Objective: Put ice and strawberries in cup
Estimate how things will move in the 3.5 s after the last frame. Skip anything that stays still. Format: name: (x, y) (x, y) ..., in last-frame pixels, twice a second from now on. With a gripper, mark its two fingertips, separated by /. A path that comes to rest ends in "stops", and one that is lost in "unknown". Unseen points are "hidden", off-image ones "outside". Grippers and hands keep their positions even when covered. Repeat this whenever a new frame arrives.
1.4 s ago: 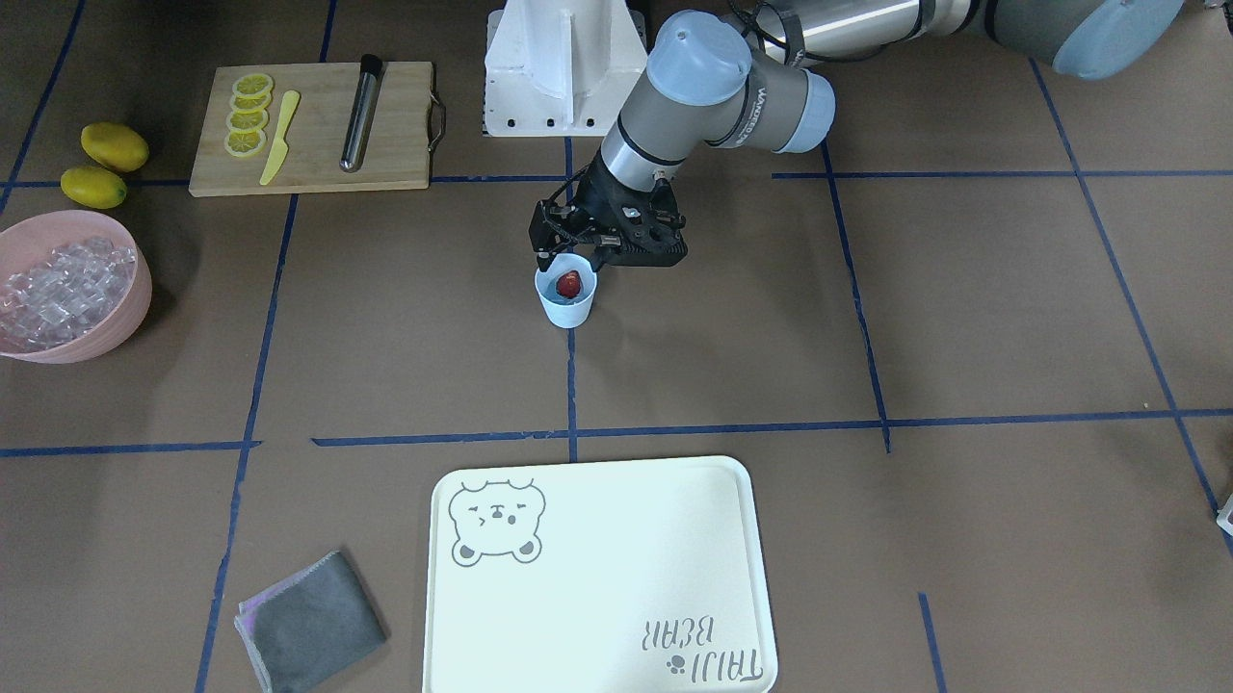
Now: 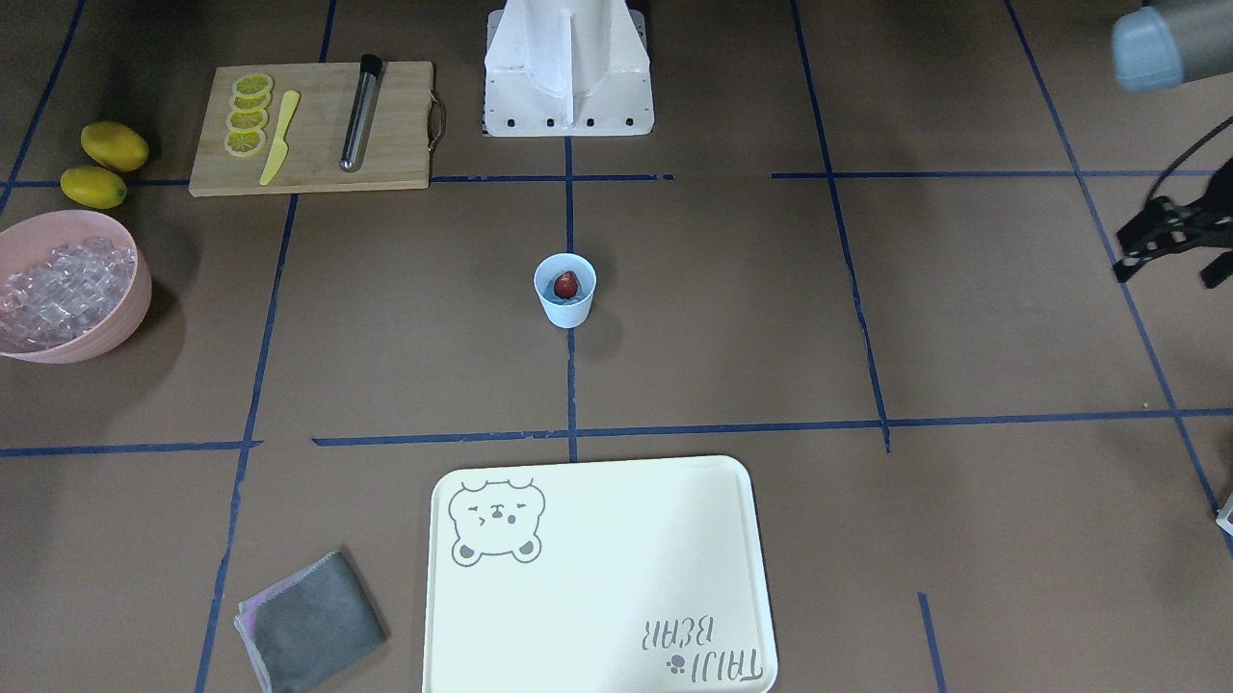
robot's left gripper: (1174, 276)/(1098, 270) outside/(1230, 197) outside/(1223, 191) outside/(1221, 202) outside/(1226, 208) outside/(1216, 186) outside/(1211, 186) outside/(1203, 184)

